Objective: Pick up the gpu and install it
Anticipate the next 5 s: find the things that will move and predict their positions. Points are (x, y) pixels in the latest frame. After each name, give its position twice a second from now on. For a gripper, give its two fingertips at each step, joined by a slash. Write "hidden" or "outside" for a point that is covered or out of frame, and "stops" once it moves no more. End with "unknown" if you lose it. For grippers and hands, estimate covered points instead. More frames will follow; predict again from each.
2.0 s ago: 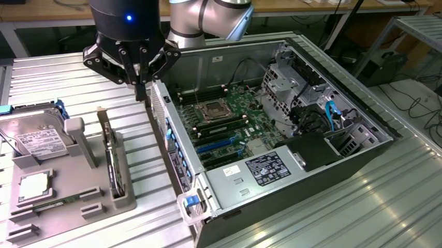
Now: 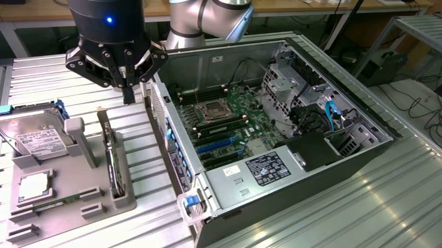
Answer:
gripper: (132, 101)/(131, 101) (128, 102)/(127, 102) (124, 103)/(124, 103) (121, 103)/(121, 103) (118, 104)/(118, 104) (116, 104)/(115, 105) (112, 105)/(112, 105) (110, 106)/(109, 106) (104, 107)/(104, 107) (97, 108)/(97, 108) (94, 109)/(93, 109)

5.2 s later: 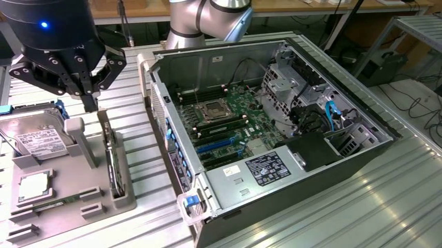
gripper: (94, 109)/(93, 109) (94, 109)/(93, 109) (94, 109)/(93, 109) (99, 108)/(88, 110) (107, 106)/(79, 110) (110, 106)/(74, 111) (112, 111)/(77, 117) (112, 115)/(78, 121) (111, 117)/(77, 124) (112, 126)/(79, 133) (114, 133)/(83, 140)

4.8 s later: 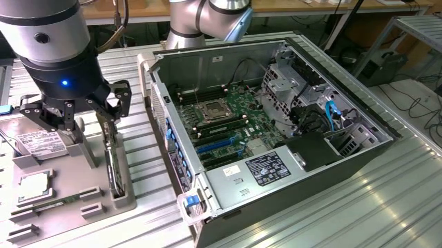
gripper: (114, 131)/(82, 138) (116, 137)/(85, 145) (117, 143)/(88, 150) (118, 144)/(88, 151) (118, 145)/(88, 153) (118, 146)/(89, 154) (119, 148)/(89, 155) (119, 149)/(90, 157) (120, 151)/(91, 159) (120, 154)/(92, 161) (121, 156)/(93, 163)

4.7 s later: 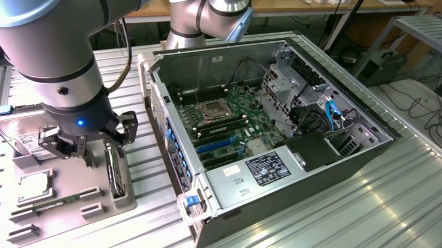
gripper: (121, 154)/(92, 162) (121, 156)/(93, 164) (122, 158)/(94, 166) (122, 160)/(95, 168) (123, 163)/(95, 170) stops

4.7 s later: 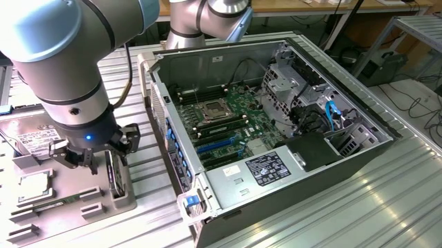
gripper: (124, 163)/(97, 170) (125, 164)/(98, 172) (123, 166)/(101, 172) (124, 166)/(104, 171) (119, 167)/(110, 170) (119, 167)/(110, 170) (119, 167)/(110, 170) (119, 167)/(110, 170) (119, 166)/(110, 169) (118, 165)/(109, 168) (118, 163)/(108, 166)

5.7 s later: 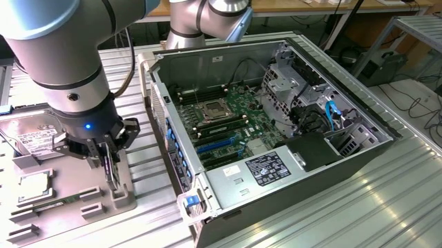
graphics card: (109, 151) (108, 148) (107, 146) (106, 145) (105, 142) (104, 140) (102, 136) (101, 133) (100, 130) (98, 127) (97, 125)
gripper: (116, 159)/(107, 162) (115, 157)/(105, 159) (114, 155)/(104, 157) (114, 153)/(104, 155) (113, 151)/(103, 153) (112, 148)/(102, 151) (111, 145)/(100, 148) (110, 142)/(99, 145) (108, 138)/(97, 141) (108, 136)/(96, 139) (106, 132)/(95, 135)

